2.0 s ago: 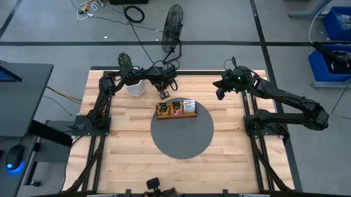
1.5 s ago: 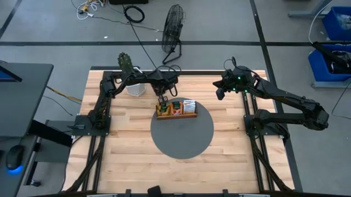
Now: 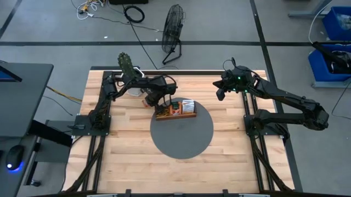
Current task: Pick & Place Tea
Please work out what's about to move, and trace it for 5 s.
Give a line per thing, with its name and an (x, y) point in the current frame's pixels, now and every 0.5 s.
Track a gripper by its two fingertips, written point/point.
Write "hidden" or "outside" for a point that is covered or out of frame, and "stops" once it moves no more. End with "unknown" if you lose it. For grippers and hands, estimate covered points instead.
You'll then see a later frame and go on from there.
robot's left gripper: (149, 106)/(149, 106) (148, 104)/(148, 104) (159, 95)/(160, 97) (162, 101)/(167, 105) (148, 109)/(153, 109) (136, 110)/(141, 108) (136, 105)/(141, 103) (140, 104)/(144, 102) (143, 105)/(146, 103) (147, 105)/(147, 105) (148, 101)/(149, 101)

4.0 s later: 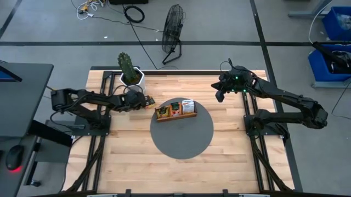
yellow tea bag packet: (150, 103) (151, 102) (152, 100) (154, 93) (158, 81) (159, 75) (161, 76) (162, 77) (164, 77) (167, 78) (176, 91)
robot's left gripper: (143, 105)/(146, 103) (147, 105)/(147, 105) (148, 101)/(149, 101) (152, 95)/(152, 95) (155, 82)/(155, 82) (155, 73)/(155, 73) (157, 75)/(157, 75) (158, 75)/(158, 75) (158, 75)/(158, 75) (159, 78)/(160, 79) (160, 83)/(162, 86)
robot's right gripper: (211, 85)/(211, 85) (211, 85)/(211, 85) (210, 86)/(210, 86) (204, 87)/(204, 87) (199, 89)/(199, 88) (188, 88)/(189, 83) (171, 88)/(173, 82) (163, 86)/(165, 81) (164, 82)/(164, 81) (168, 81)/(168, 81) (181, 92)/(181, 92)

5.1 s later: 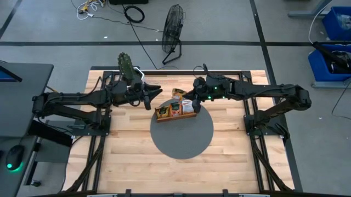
yellow tea bag packet: (179, 94) (180, 103) (180, 105) (180, 105) (179, 105) (173, 107) (167, 109) (162, 111) stops
robot's left gripper: (161, 86)/(163, 89) (163, 93)/(164, 96) (173, 96)/(174, 104) (179, 97)/(180, 104) (178, 101)/(179, 102) (175, 99)/(175, 99) (161, 99)/(161, 99) (158, 107)/(158, 107) (160, 107)/(160, 107) (162, 112)/(162, 112) (163, 114)/(163, 114)
robot's right gripper: (182, 96)/(182, 96) (184, 104)/(184, 104) (185, 106)/(185, 106) (185, 107)/(185, 107) (185, 106)/(185, 106) (186, 107)/(186, 104) (190, 96)/(192, 91) (192, 91)/(194, 87) stops

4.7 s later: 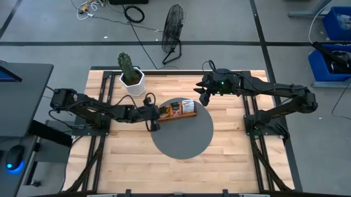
robot's left gripper: (164, 112)/(164, 112) (163, 114)/(164, 114) (162, 112)/(164, 115) (161, 105)/(161, 106) (155, 100)/(155, 100) (142, 94)/(142, 94) (136, 92)/(136, 92) (133, 95)/(133, 95) (130, 98)/(130, 98) (132, 102)/(132, 102) (135, 107)/(135, 107)
robot's right gripper: (194, 89)/(196, 85) (194, 89)/(196, 85) (194, 90)/(196, 85) (191, 89)/(191, 88) (184, 91)/(184, 90) (199, 92)/(199, 92) (212, 101)/(212, 101) (216, 104)/(216, 104) (221, 103)/(221, 103) (219, 108)/(219, 108) (218, 110)/(218, 110)

